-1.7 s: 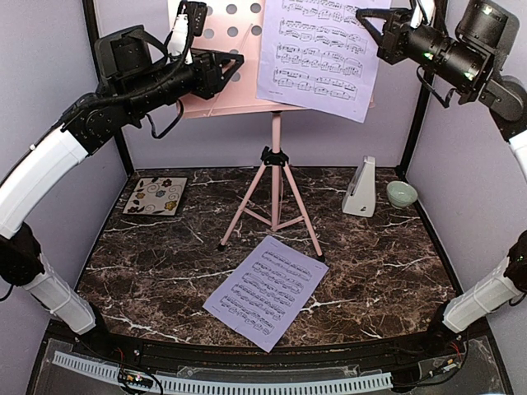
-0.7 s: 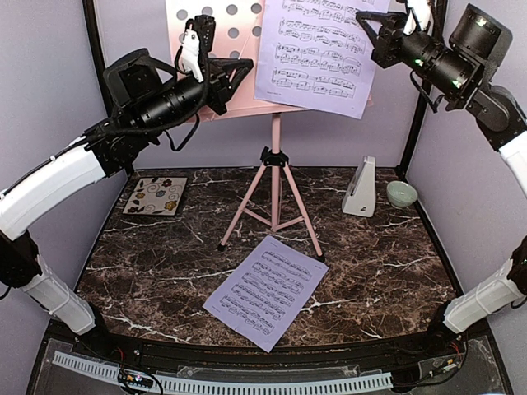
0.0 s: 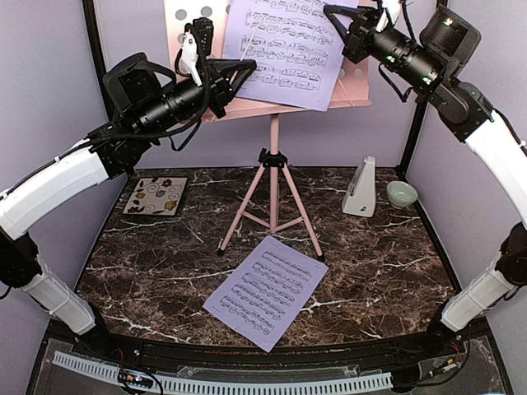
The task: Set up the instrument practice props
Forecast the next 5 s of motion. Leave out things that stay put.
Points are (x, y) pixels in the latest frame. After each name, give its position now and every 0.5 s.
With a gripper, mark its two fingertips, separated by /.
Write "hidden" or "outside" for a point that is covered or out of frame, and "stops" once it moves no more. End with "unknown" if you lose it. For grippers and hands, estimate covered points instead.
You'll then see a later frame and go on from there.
lavender sheet music: (287, 39) (270, 40) (257, 41) (250, 42) (243, 43) (235, 42) (231, 42) (232, 41) (238, 40) stops
robot's left gripper: (254, 64)/(254, 64) (256, 66)/(256, 66) (256, 67)/(257, 68) (257, 69)/(258, 69) (260, 71)/(260, 72) (260, 71)/(260, 71) (252, 57)/(263, 76) (232, 40)/(259, 76) (190, 40)/(220, 70) (155, 68)/(189, 73) (169, 62)/(194, 56)
robot's right gripper: (326, 8)/(326, 8) (306, 12)/(306, 12) (290, 9)/(290, 9) (283, 13)/(283, 13) (271, 14)/(271, 13) (264, 16)/(264, 16) (262, 15)/(262, 15) (262, 16)/(262, 16) (258, 19)/(268, 13) (276, 11)/(303, 1) (302, 4)/outside

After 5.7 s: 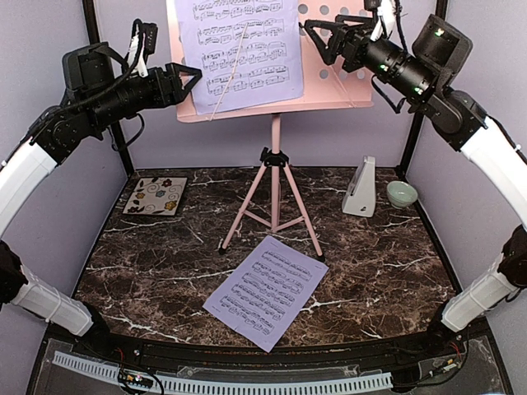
lavender sheet music: (241, 42) (241, 43) (240, 45) (240, 45) (240, 45) (240, 45) (240, 45) (254, 39) stops
pink music stand: (275, 107) (275, 107) (275, 107) (275, 107) (275, 107) (275, 107) (276, 106) (288, 101) stops
robot's left gripper: (179, 77)/(199, 73) (176, 71)/(191, 70) (161, 67)/(187, 67) (133, 128)/(154, 122) (185, 205)/(201, 206) (216, 229)/(228, 237) (228, 226)/(237, 232) (236, 212)/(243, 215) (233, 205)/(246, 210) (208, 208)/(222, 208) (223, 257)/(233, 253)
robot's right gripper: (306, 24)/(336, 19) (321, 26)/(350, 23) (330, 28)/(358, 26) (361, 42)/(383, 46) (365, 127)/(384, 133) (328, 221)/(345, 218) (301, 234)/(315, 228) (305, 225)/(309, 223) (304, 220)/(313, 216) (319, 213)/(334, 207) (311, 270)/(319, 266)

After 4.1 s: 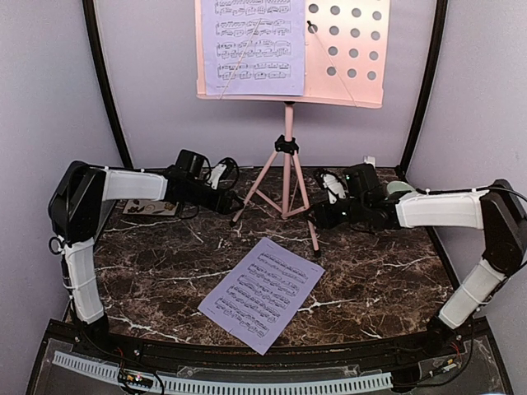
lavender sheet music: (262, 295) (262, 295) (261, 294) (254, 292) (245, 269) (242, 192) (249, 97) (249, 48) (233, 26) (246, 22) (260, 21)
robot's left gripper: (228, 201)/(243, 207) (209, 229)/(222, 228) (227, 258)/(237, 254) (241, 264)/(248, 261) (239, 252)/(240, 252) (218, 175)/(218, 176) (209, 58)/(209, 58) (199, 11)/(199, 10) outside outside outside
robot's right gripper: (305, 215)/(318, 209) (319, 233)/(332, 228) (309, 278)/(315, 274) (296, 283)/(301, 280) (293, 273)/(302, 267) (307, 214)/(322, 206) (335, 98)/(352, 98) (318, 47)/(342, 50) (319, 45)/(341, 46) (322, 51)/(323, 51) (326, 51)/(326, 51)

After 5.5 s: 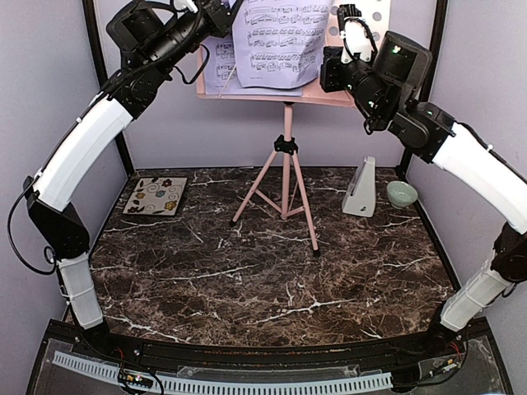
lavender sheet music: (280, 27) (273, 23) (292, 26) (310, 30) (321, 35) (322, 40) (324, 45) (324, 42) (328, 45) (335, 47) (332, 43)
robot's left gripper: outside outside outside outside (292, 2)/(292, 2) outside/(298, 4) (282, 21)/(296, 26) (284, 20)/(285, 20) (291, 26)/(291, 26) (295, 32)/(295, 32) (291, 24)/(291, 25)

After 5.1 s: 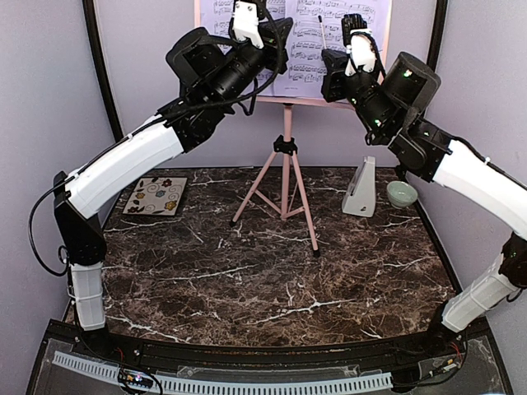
robot's left gripper: (290, 21)/(291, 22) (297, 22)/(297, 23) (290, 36)/(306, 41) (245, 19)/(280, 26) (180, 76)/(215, 73) (160, 153)/(189, 141) (159, 175)/(186, 160) (159, 179)/(184, 164) (154, 177)/(178, 161) stops
robot's right gripper: (323, 53)/(323, 53) (323, 53)/(324, 53) (317, 57)/(328, 54) (320, 54)/(350, 50) (349, 66)/(387, 64) (354, 140)/(387, 138) (376, 171)/(406, 183) (357, 149)/(385, 162) (355, 160)/(378, 169) (362, 164)/(376, 169) (366, 170)/(381, 173)

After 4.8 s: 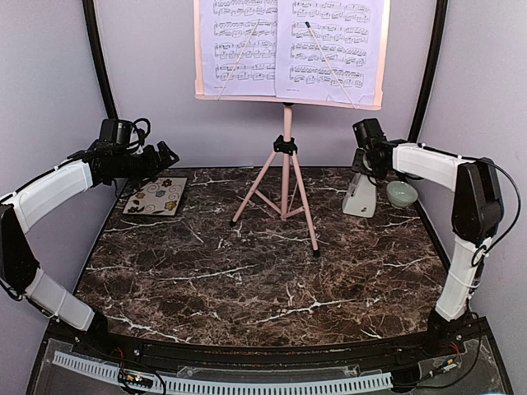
white metronome: (361, 192) (359, 210) (344, 232) (329, 255) (297, 266) (255, 271) (275, 282) (284, 288) stops
robot's left gripper: (155, 175)/(177, 159) (158, 177)/(180, 161) (168, 181)/(191, 169) (181, 208)/(202, 201) (184, 230)/(201, 229) (185, 235)/(199, 237) (189, 231)/(202, 234) (189, 231)/(202, 233) (186, 230)/(201, 233) (187, 231)/(201, 235) (186, 236)/(199, 241)
robot's right gripper: (362, 165)/(377, 169) (370, 172)/(386, 174) (372, 179)/(387, 180) (349, 217)/(360, 211) (281, 249)/(290, 236) (245, 255)/(250, 238) (263, 268)/(265, 250) (263, 273)/(266, 247) (268, 285)/(272, 250) (276, 281)/(282, 252) (277, 277)/(280, 257)

